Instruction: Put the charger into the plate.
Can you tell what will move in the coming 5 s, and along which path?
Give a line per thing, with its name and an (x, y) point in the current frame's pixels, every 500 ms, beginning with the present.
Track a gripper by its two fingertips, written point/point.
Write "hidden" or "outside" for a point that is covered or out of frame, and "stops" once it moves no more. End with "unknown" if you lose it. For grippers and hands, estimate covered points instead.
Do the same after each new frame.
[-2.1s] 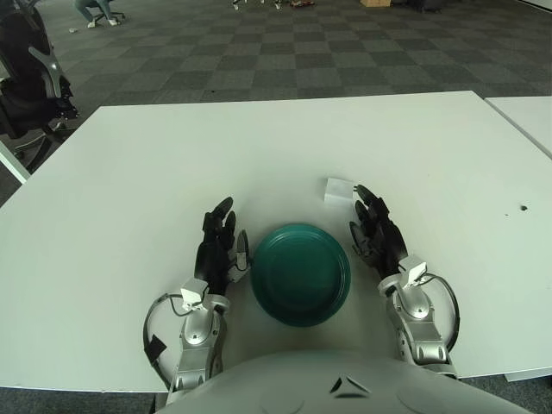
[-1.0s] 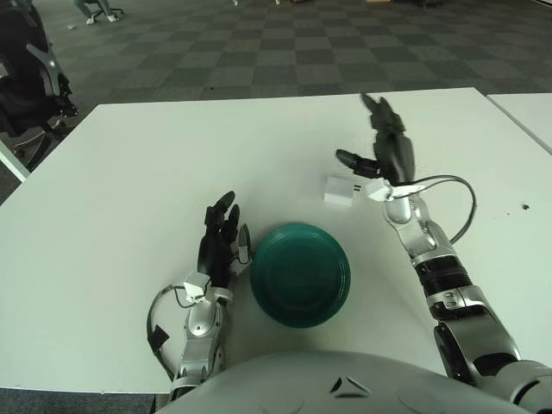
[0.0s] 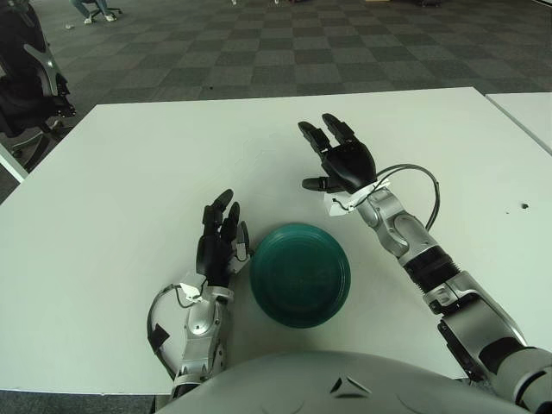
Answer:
white charger: (339, 191) (339, 188) (340, 183) (341, 181) (341, 180) (344, 179) (343, 179) (342, 174) (334, 160) (320, 143) (313, 187)
right gripper: (303, 183)/(299, 122) (314, 199)/(309, 151) (324, 195)/(323, 157) (323, 192)/(325, 157) (323, 192)/(326, 158) (326, 192)/(329, 162) (323, 192)/(328, 164) (324, 188)/(327, 160) (321, 178)/(319, 145) (310, 168)/(298, 128) (312, 213)/(288, 176)

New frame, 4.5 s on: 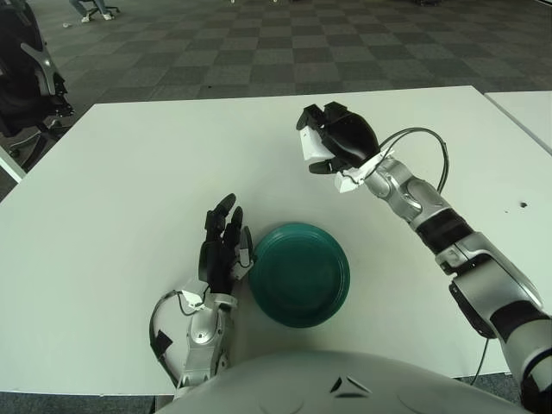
white charger: (320, 143) (313, 187) (305, 232) (298, 276) (295, 274) (294, 272) (295, 269) (288, 264) stops
right gripper: (310, 168)/(298, 128) (312, 213)/(288, 176) (314, 257)/(277, 224) (317, 302)/(267, 273) (313, 299)/(264, 271) (312, 299)/(263, 271) (314, 299)/(264, 270) (317, 303)/(261, 272) (326, 295)/(257, 262) (326, 252)/(279, 211) (334, 211)/(308, 170)

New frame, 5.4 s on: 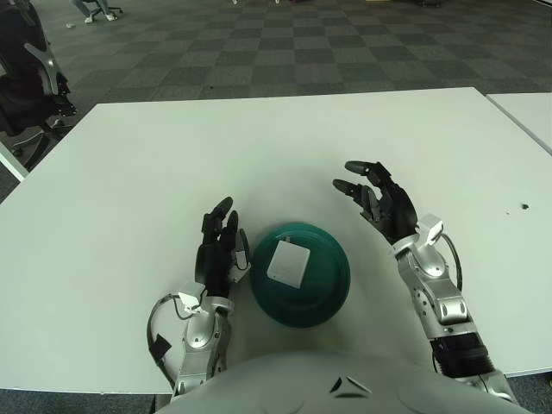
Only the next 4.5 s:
left gripper: (241, 229)/(231, 198) (240, 231)/(230, 199) (240, 232)/(230, 200) (240, 232)/(230, 201) (240, 233)/(230, 202) (240, 233)/(226, 200) (240, 233)/(221, 198) stops
right gripper: (364, 187)/(345, 165) (373, 200)/(356, 184) (358, 202)/(348, 179) (342, 205)/(340, 175) (343, 189)/(348, 159) (346, 186)/(354, 153) (348, 187)/(357, 150) (348, 198)/(354, 160) (337, 211)/(340, 179) (339, 214)/(335, 183)

